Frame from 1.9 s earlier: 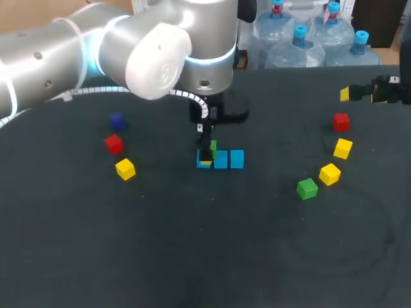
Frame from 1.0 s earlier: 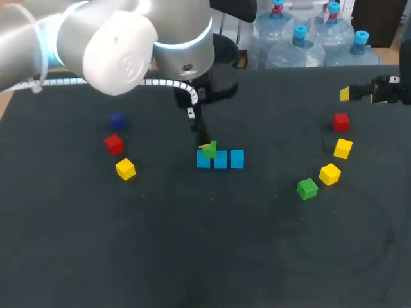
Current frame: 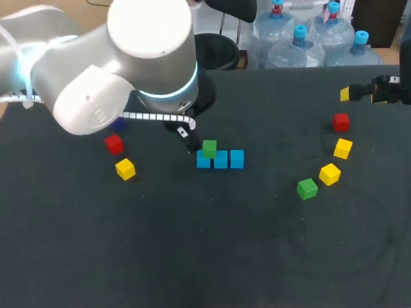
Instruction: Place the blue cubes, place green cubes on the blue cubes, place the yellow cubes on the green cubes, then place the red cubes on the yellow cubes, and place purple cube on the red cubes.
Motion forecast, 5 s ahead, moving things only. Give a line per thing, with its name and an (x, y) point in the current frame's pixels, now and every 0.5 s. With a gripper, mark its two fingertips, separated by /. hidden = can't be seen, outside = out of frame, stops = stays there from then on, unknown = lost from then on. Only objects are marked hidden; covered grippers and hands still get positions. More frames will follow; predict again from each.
robot's left gripper: (167, 118)/(190, 148) (148, 113)/(174, 140) (136, 122)/(164, 149) (136, 122)/(164, 148) (155, 104)/(169, 136) (197, 102)/(195, 134) (207, 113)/(202, 140) (206, 119)/(202, 143) (211, 124)/(210, 149) (208, 130)/(208, 156) (209, 134)/(210, 161)

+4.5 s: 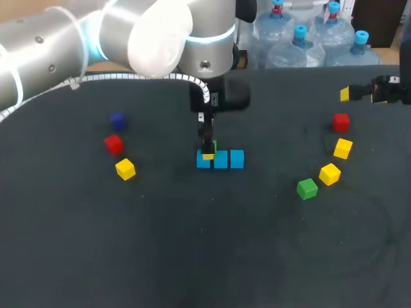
robot's left gripper: (208, 130)/(208, 156) (209, 134)/(210, 161) (209, 136)/(209, 162) (209, 138)/(209, 160) (210, 141)/(210, 157) (210, 143)/(210, 156) (210, 141)/(210, 157) (210, 136)/(210, 161) (211, 142)/(211, 154) (213, 140)/(213, 156) (210, 131)/(210, 158)

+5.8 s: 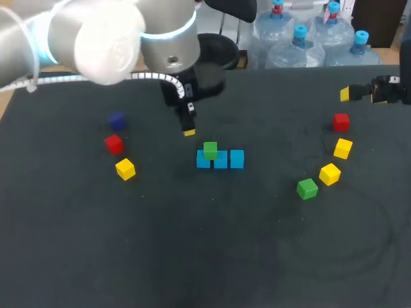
robot's left gripper: (188, 130)/(189, 132) (168, 139)/(169, 140) (147, 144)/(154, 151) (130, 133)/(140, 141) (121, 127)/(151, 152) stops
robot's right gripper: (343, 97)/(373, 99) (343, 97)/(373, 99) (343, 97)/(373, 99) (343, 97)/(373, 99) (343, 97)/(373, 99) (343, 97)/(373, 99) (339, 102)/(368, 103) (315, 127)/(342, 115) (293, 161)/(324, 147) (295, 176)/(330, 165) (289, 191)/(322, 180)

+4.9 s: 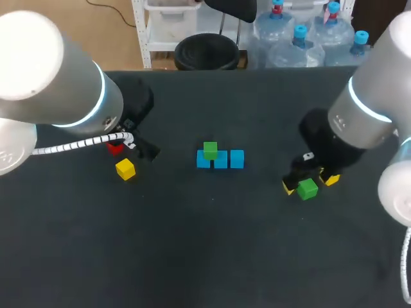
green cube: (307, 189) (307, 189) (305, 191) (305, 191) (305, 191) (305, 191) (305, 191) (307, 181) (300, 163) (286, 145) (271, 135)
robot's right gripper: (290, 191)/(323, 180) (289, 191)/(320, 179) (299, 188)/(309, 183) (299, 188)/(310, 183) (295, 194)/(322, 178) (295, 197)/(322, 178) (299, 194)/(312, 183) (303, 183)/(310, 175) (306, 169)/(308, 159) (286, 154)/(287, 143) (269, 134)/(269, 125)

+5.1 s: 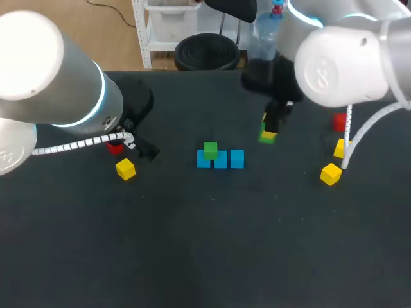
green cube: (268, 133) (266, 132) (265, 132) (255, 134) (243, 136) (235, 142) (235, 151) (234, 153) (232, 152) stops
robot's right gripper: (267, 136)/(267, 126) (266, 135)/(266, 125) (266, 135)/(267, 125) (253, 136)/(252, 126) (241, 138)/(240, 130) (234, 145)/(232, 137) (234, 155)/(233, 146) (234, 155)/(233, 145) (232, 155)/(231, 146) stops

